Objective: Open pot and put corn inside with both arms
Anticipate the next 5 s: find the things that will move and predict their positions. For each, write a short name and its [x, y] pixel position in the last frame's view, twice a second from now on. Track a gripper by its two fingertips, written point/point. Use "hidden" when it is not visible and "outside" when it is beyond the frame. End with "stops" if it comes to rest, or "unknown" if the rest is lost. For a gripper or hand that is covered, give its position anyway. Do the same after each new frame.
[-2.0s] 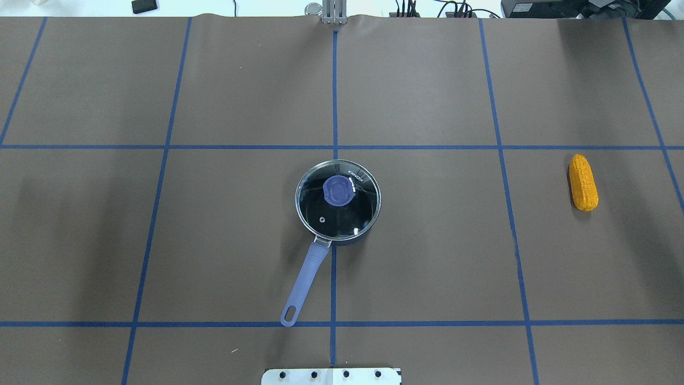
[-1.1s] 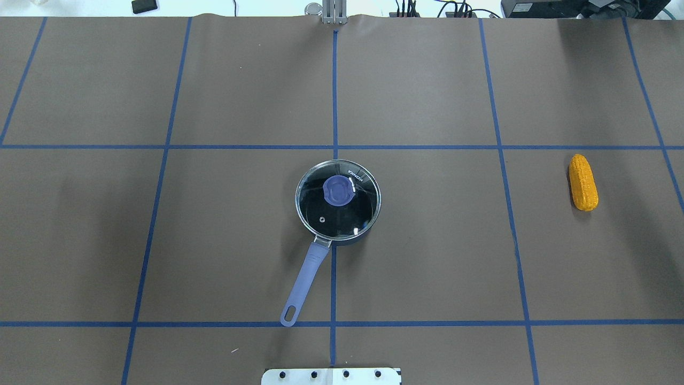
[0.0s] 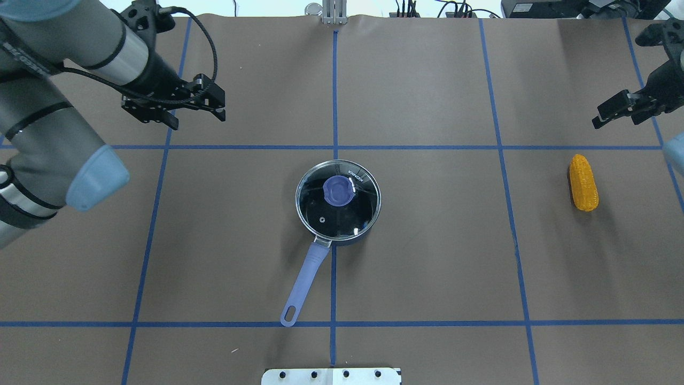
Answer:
robot's left gripper: [180, 125]/[223, 117] [252, 165]/[297, 154] [291, 192]/[338, 182] [311, 203]/[358, 194] [316, 203]/[362, 194] [318, 199]/[363, 190] [320, 196]/[363, 188] [321, 194]/[363, 186] [320, 191]/[359, 185] [322, 190]/[356, 185] [326, 190]/[353, 186]
robot's right gripper: [596, 125]/[632, 120] [593, 136]/[629, 131] [585, 145]/[622, 140] [573, 152]/[610, 148] [567, 159]/[603, 156] stops

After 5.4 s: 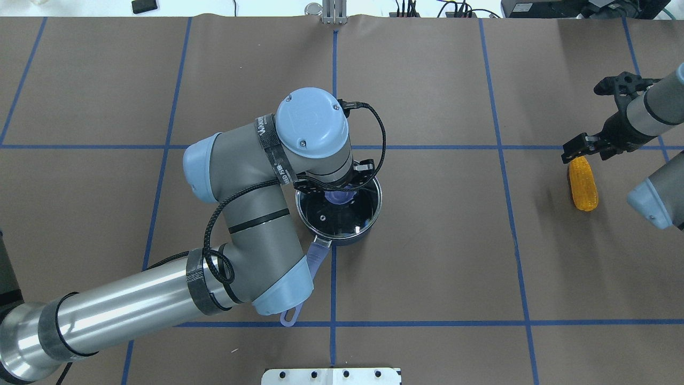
glass lid with blue knob: [338, 198] [315, 184] [279, 167] [221, 144] [170, 131] [115, 134] [80, 145] [58, 179] [49, 192] [50, 197] [53, 198]
yellow corn cob: [582, 183] [582, 183] [582, 183] [582, 184] [579, 185] [573, 174] [553, 149] [519, 141] [501, 140] [488, 139] [460, 135]
robot's left gripper: [325, 188]/[353, 184] [313, 174]/[342, 170] [264, 149]/[294, 147] [202, 125]/[232, 125] [157, 114]/[186, 117] [100, 117]/[127, 122] [65, 131]/[90, 137] [42, 165]/[65, 171] [33, 180]/[55, 186] [35, 183]/[57, 189] [37, 184]/[59, 190]
robot's right gripper: [565, 160]/[601, 157] [563, 163]/[599, 159] [562, 170]/[596, 166] [560, 172]/[591, 169] [565, 171]/[579, 170] [559, 162]/[573, 161] [538, 134]/[554, 134] [505, 123]/[522, 125] [488, 124]/[505, 126] [475, 123]/[492, 125] [448, 116]/[465, 120]

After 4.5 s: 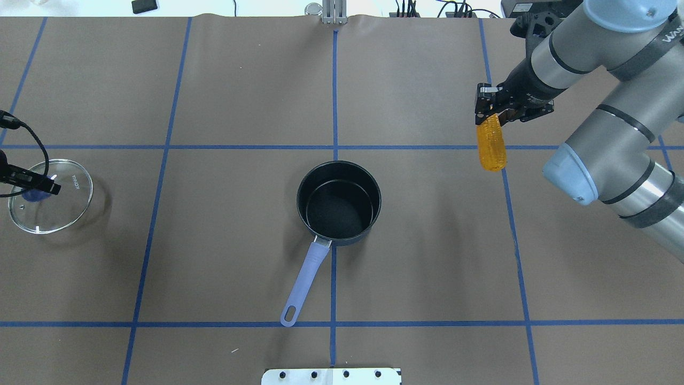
yellow corn cob: [489, 139] [461, 135] [451, 132] [443, 130] [414, 143] [363, 179] [339, 196] [340, 201] stops
robot's left gripper: [35, 183]/[57, 189] [37, 184]/[59, 190] [42, 189]/[63, 195] [40, 188]/[65, 196] [38, 183]/[71, 193] [24, 168]/[56, 175] [18, 158]/[52, 164] [17, 157]/[50, 162] [17, 155]/[50, 161] [10, 152]/[43, 157] outside/[14, 127]
robot's right gripper: [476, 123]/[493, 125] [449, 117]/[466, 121] [440, 113]/[457, 117] [433, 110]/[450, 115] [405, 123]/[423, 128] [357, 156]/[375, 161] [334, 175]/[352, 180] [336, 180]/[353, 184] [332, 173]/[360, 180] [344, 148]/[387, 155] [456, 88]/[498, 90]

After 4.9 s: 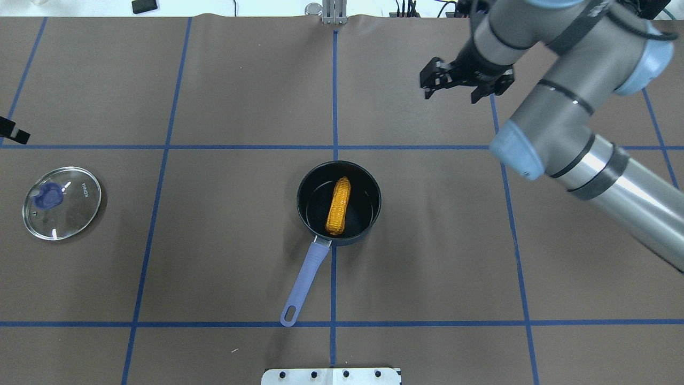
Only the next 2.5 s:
robot's left gripper: outside/[25, 139] outside outside outside outside outside
robot's right gripper: [426, 99]/[468, 103] [547, 72]/[588, 70] [647, 70]/outside [678, 86]/outside outside outside

